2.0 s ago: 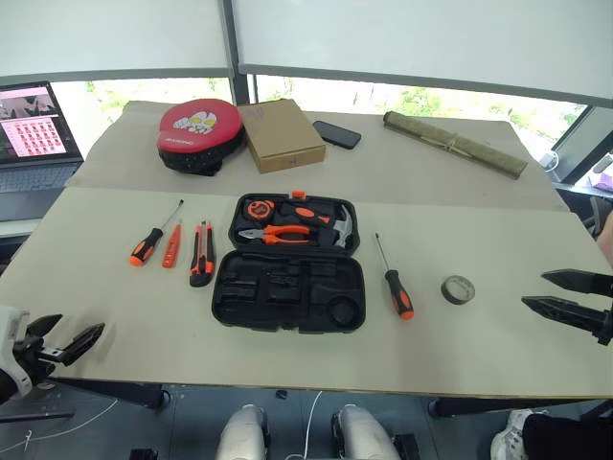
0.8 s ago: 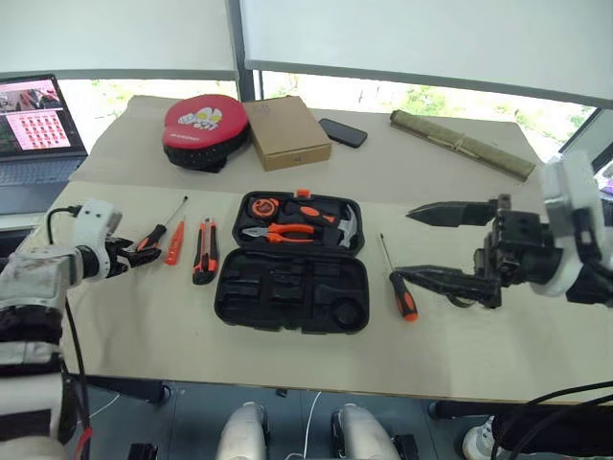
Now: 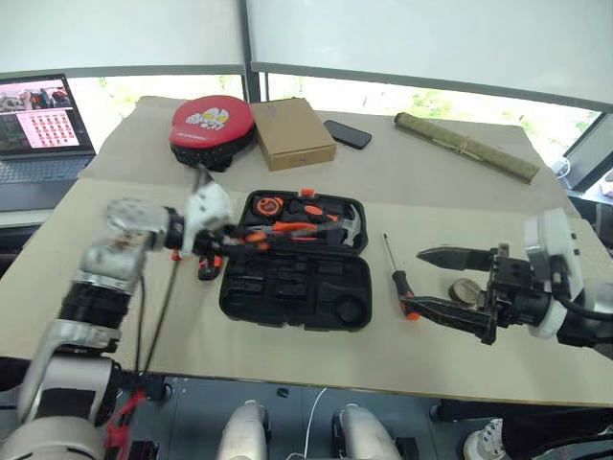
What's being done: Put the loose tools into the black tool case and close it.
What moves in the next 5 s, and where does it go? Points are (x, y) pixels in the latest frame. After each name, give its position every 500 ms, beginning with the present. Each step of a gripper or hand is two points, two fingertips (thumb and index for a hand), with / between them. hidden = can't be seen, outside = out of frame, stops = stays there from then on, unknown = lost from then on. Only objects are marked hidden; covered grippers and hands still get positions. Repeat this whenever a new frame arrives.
black and orange screwdriver: (280, 235) (286, 255) stops
black and orange screwdriver: (400, 284) (400, 284) (400, 284) (400, 284) (400, 284) (400, 284) (400, 284) (402, 276) (380, 254) (331, 262) (319, 270)
left gripper: (264, 248)/(260, 236) (264, 262)/(262, 248) (275, 260)/(274, 240) (292, 254)/(290, 241) (297, 261)/(297, 250) (302, 257)/(310, 221) (310, 273)/(323, 233) (312, 270)/(322, 229) (291, 277)/(298, 236) (257, 292)/(259, 250) (251, 289)/(249, 248)
right gripper: (399, 299)/(417, 255) (400, 297)/(421, 254) (398, 293)/(422, 252) (396, 295)/(418, 254) (403, 298)/(430, 262) (442, 328)/(482, 310) (399, 308)/(436, 294) (398, 289)/(416, 284) (381, 266)/(391, 258) (341, 273)/(344, 258) (320, 280)/(325, 253)

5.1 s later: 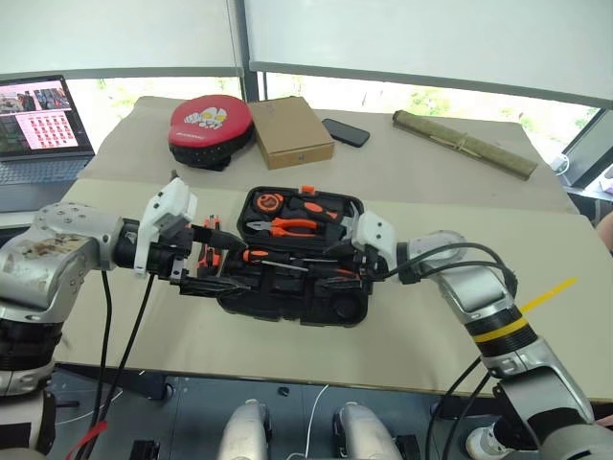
orange voltage tester pen: hidden hidden hidden (178, 242) (178, 242) (179, 241) (182, 237) (226, 248) (262, 262) (269, 273) (270, 275)
left gripper: (251, 287)/(248, 246) (257, 282)/(253, 242) (259, 280)/(255, 241) (223, 285)/(206, 253) (150, 298)/(118, 286) (191, 241)/(188, 234) (193, 234)/(187, 228) (233, 251)/(231, 242) (264, 270)/(264, 257) (269, 280)/(271, 268) (271, 281)/(275, 266)
right gripper: (316, 282)/(323, 252) (305, 266)/(306, 261) (305, 269)/(306, 264) (320, 248)/(323, 231) (348, 280)/(355, 230) (343, 280)/(357, 233) (343, 283)/(361, 237) (353, 297)/(374, 253) (357, 303)/(381, 260) (356, 298)/(383, 257) (359, 295)/(386, 256)

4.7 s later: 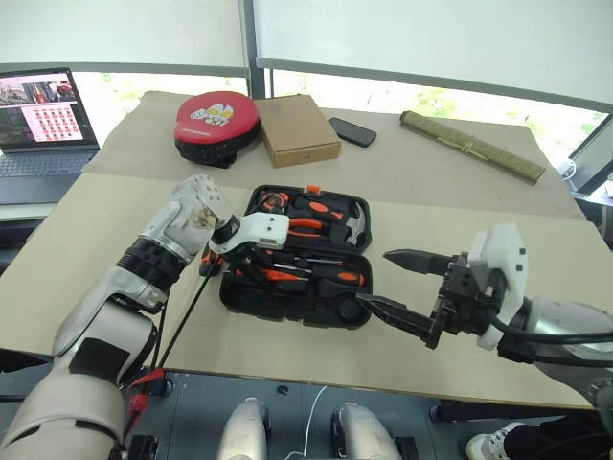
orange and black utility knife: (209, 251) (209, 251) (209, 251) (209, 251) (209, 251) (212, 249) (214, 248) (213, 246) (236, 269) (260, 291) (275, 301)
left gripper: (268, 286)/(274, 266) (273, 278)/(275, 266) (278, 271)/(277, 266) (276, 271)/(275, 267) (177, 262)/(165, 247) (196, 253)/(185, 241) (216, 245)/(206, 234) (229, 238)/(224, 231) (249, 268)/(246, 260) (269, 299)/(268, 288) (281, 313)/(281, 299)
right gripper: (355, 296)/(383, 255) (361, 294)/(388, 256) (365, 290)/(392, 255) (364, 289)/(391, 253) (345, 287)/(366, 246) (338, 286)/(360, 245) (332, 285)/(355, 243) (327, 283)/(352, 240) (333, 287)/(359, 245) (340, 291)/(366, 250) (341, 293)/(368, 253)

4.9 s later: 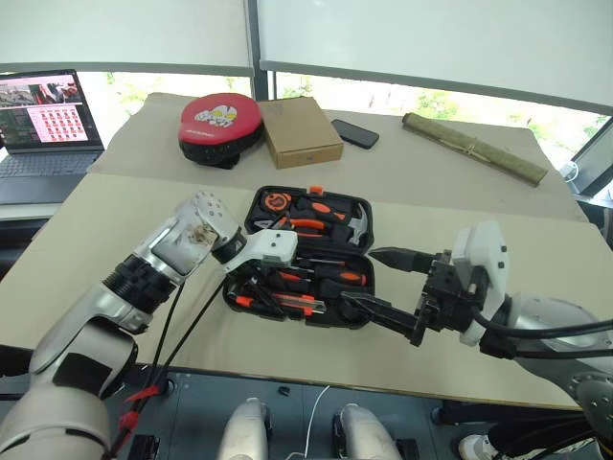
roll of black tape: hidden hidden hidden hidden hidden (464, 291) (464, 291) (466, 294) (405, 284) (362, 297) (354, 302)
left gripper: (283, 315)/(282, 300) (276, 304)/(276, 293) (270, 292)/(271, 287) (262, 298)/(263, 293) (282, 278)/(282, 268) (305, 267)/(307, 236) (319, 278)/(324, 233) (319, 276)/(324, 231) (296, 300)/(307, 256) (286, 315)/(294, 266) (263, 295)/(268, 262)
right gripper: (341, 293)/(368, 253) (342, 294)/(369, 253) (344, 294)/(371, 254) (344, 292)/(371, 251) (380, 304)/(411, 273) (476, 324)/(517, 305) (468, 311)/(505, 294) (446, 298)/(468, 288) (386, 292)/(401, 285) (344, 313)/(357, 299) (358, 298)/(366, 287)
human hand: outside outside outside outside outside (570, 201)/(574, 210) (583, 213)/(589, 221) (596, 215)/(598, 225) (589, 212)/(589, 221) (596, 220)/(601, 229) (599, 222)/(604, 230)

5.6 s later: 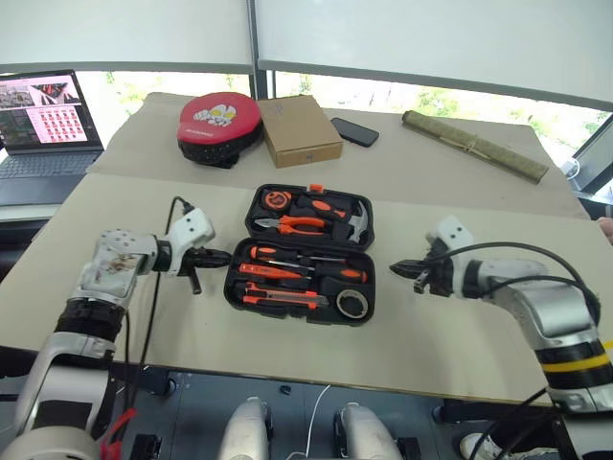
black tool case: (305, 257) (306, 282) (311, 300) (313, 304) (312, 302) (324, 269) (320, 259) (310, 284) (305, 299) (308, 300) (312, 299)
black and orange screwdriver: (289, 256) (291, 280) (294, 299) (296, 303) (296, 302) (305, 280) (301, 269) hidden hidden hidden hidden
black and orange screwdriver: (327, 271) (330, 299) (336, 319) (338, 323) (337, 322) (346, 296) (338, 289) hidden hidden hidden hidden
orange voltage tester pen: (273, 273) (272, 299) (275, 319) (277, 325) (276, 323) (288, 300) (281, 285) hidden hidden hidden hidden
orange and black utility knife: (280, 297) (278, 327) (283, 350) (286, 355) (284, 353) (297, 327) (288, 311) hidden hidden hidden hidden
roll of black tape: (352, 304) (356, 340) (365, 363) (369, 366) (368, 364) (376, 334) (361, 327) hidden hidden hidden hidden
left gripper: (231, 262)/(231, 256) (230, 283)/(230, 277) (233, 292)/(231, 283) (250, 269)/(247, 260) (256, 255)/(255, 249) (262, 234)/(260, 228) (256, 226)/(253, 220) (210, 244)/(193, 227) (222, 245)/(208, 231) (263, 249)/(261, 245) (265, 267)/(264, 263)
right gripper: (389, 268)/(392, 264) (383, 294)/(385, 289) (392, 305)/(395, 300) (386, 286)/(391, 280) (379, 274)/(384, 268) (392, 248)/(396, 242) (392, 255)/(395, 250) (406, 313)/(416, 293) (387, 357)/(395, 339) (369, 347)/(372, 341) (397, 301)/(400, 298)

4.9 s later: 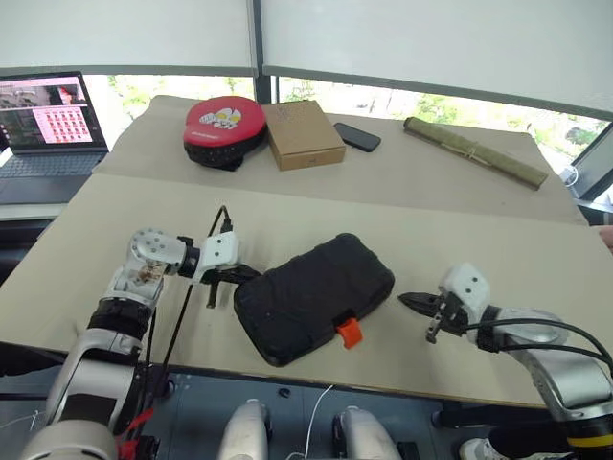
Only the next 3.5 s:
left gripper: (262, 278)/(261, 274) (293, 273)/(293, 269) (313, 283)/(313, 279) (318, 283)/(318, 278) (321, 283)/(321, 278) stops
right gripper: (397, 298)/(399, 294) (377, 328)/(379, 325) (357, 349)/(359, 345) (350, 347)/(352, 343) (345, 339)/(347, 335) (340, 331)/(342, 327) (343, 337)/(345, 333) (336, 336)/(338, 332)
human hand: (598, 228)/(602, 237) (595, 228)/(601, 236) (596, 228)/(601, 236) (594, 227)/(600, 235) (590, 225)/(596, 233) (585, 223)/(592, 231) (583, 221)/(590, 229) (580, 220)/(587, 227)

